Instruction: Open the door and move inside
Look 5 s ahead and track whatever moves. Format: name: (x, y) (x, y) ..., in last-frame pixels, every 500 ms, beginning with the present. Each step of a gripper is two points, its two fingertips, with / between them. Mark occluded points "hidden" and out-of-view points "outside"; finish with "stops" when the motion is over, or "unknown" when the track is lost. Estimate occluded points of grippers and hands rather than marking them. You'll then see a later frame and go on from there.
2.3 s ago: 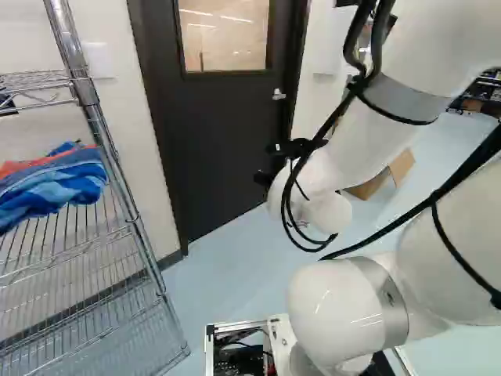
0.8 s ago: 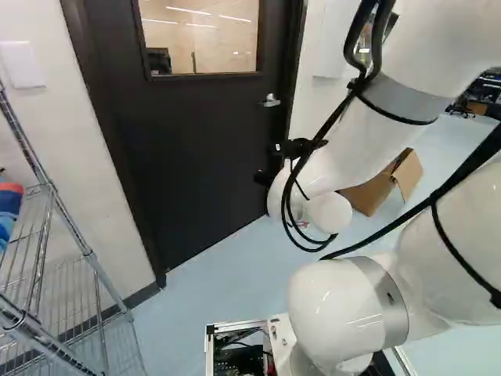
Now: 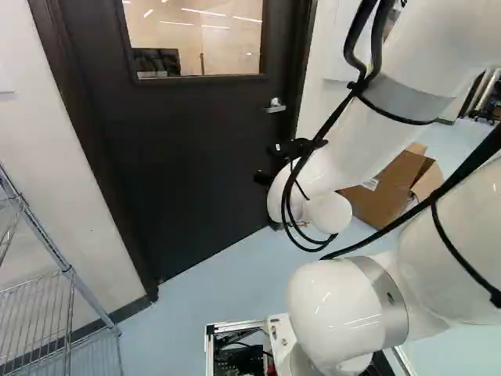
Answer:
robot's right gripper: (259, 170)/(293, 169) (259, 170)/(293, 169) (259, 170)/(293, 169) (259, 170)/(293, 169) (260, 160)/(294, 159) (261, 148)/(295, 147) (261, 136)/(294, 136) (260, 125)/(293, 125) (259, 116)/(292, 112) (258, 109)/(289, 102) (259, 112)/(287, 103)

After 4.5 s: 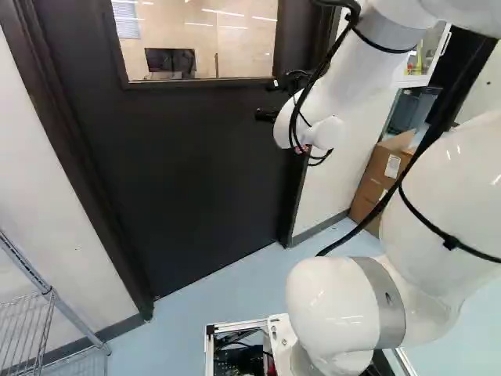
robot's right gripper: (258, 109)/(289, 102) (259, 112)/(287, 102) (259, 117)/(287, 108) (258, 124)/(285, 116) (258, 132)/(284, 124) (257, 140)/(283, 132) (257, 144)/(282, 136) (260, 140)/(286, 135) (264, 130)/(290, 129) (260, 126)/(285, 126) (254, 123)/(278, 123)

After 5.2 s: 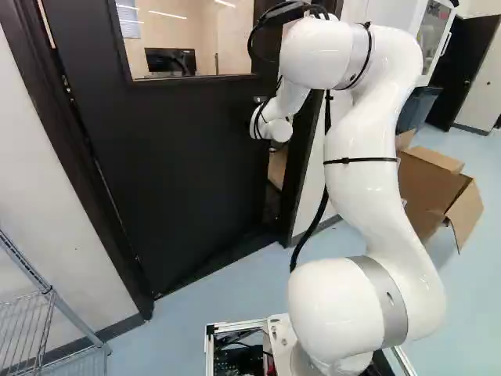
dark door with window: (172, 121) (171, 121) (169, 120) (166, 119) (161, 118) (157, 118) stops
robot's right gripper: (251, 122)/(275, 122) (245, 123)/(269, 122) (232, 126)/(256, 122) (219, 129)/(241, 122) (211, 127)/(233, 120) (209, 126)/(230, 119) (210, 128)/(232, 120) (213, 131)/(236, 123) (219, 133)/(243, 126) (225, 135)/(251, 130) (233, 135)/(260, 131)

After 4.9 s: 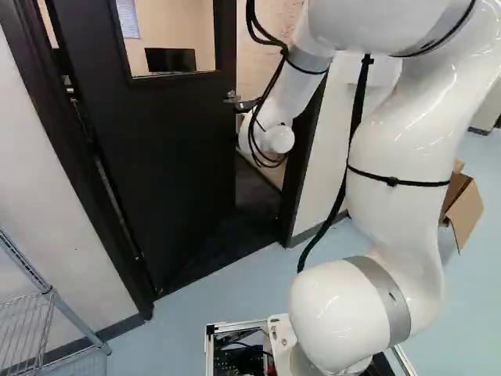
dark door with window: (155, 117) (155, 117) (155, 117) (155, 117) (155, 117) (157, 117) (165, 116) (186, 117) (213, 118) (218, 120) (221, 124)
robot's right gripper: (231, 135)/(258, 131) (237, 137)/(266, 134) (244, 141)/(274, 138) (253, 144)/(284, 141) stops

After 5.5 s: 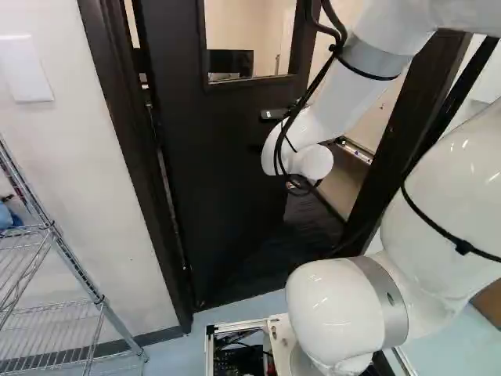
dark door with window: (224, 127) (226, 129) (226, 129) (226, 129) (220, 128) (213, 126) (202, 124) (193, 124) (184, 123) (175, 123) (166, 123)
robot's right gripper: (253, 144)/(284, 141) (253, 144)/(284, 141) (253, 144)/(284, 141) (249, 141)/(279, 139) (243, 137)/(272, 136) (235, 134)/(263, 134) (224, 132)/(252, 131) (213, 130)/(241, 129) (203, 129)/(230, 127) (192, 128)/(219, 125) (181, 129)/(207, 124)

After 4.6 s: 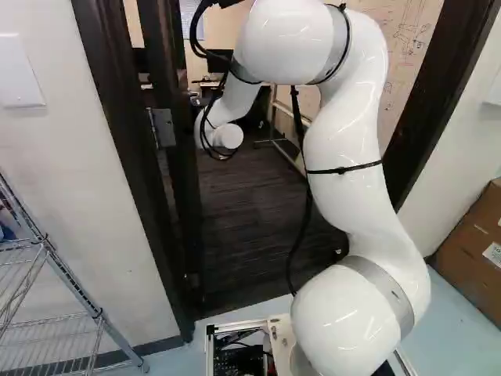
dark door with window: (174, 123) (165, 123) (160, 123) stops
robot's right gripper: (190, 128)/(217, 125) (180, 129)/(207, 124) (182, 129)/(208, 124) (192, 128)/(219, 124) (203, 129)/(229, 125) (212, 130)/(238, 126) (220, 132)/(246, 127) (228, 135)/(253, 128) (236, 137)/(262, 130) (238, 138)/(264, 131) (240, 141)/(268, 134)

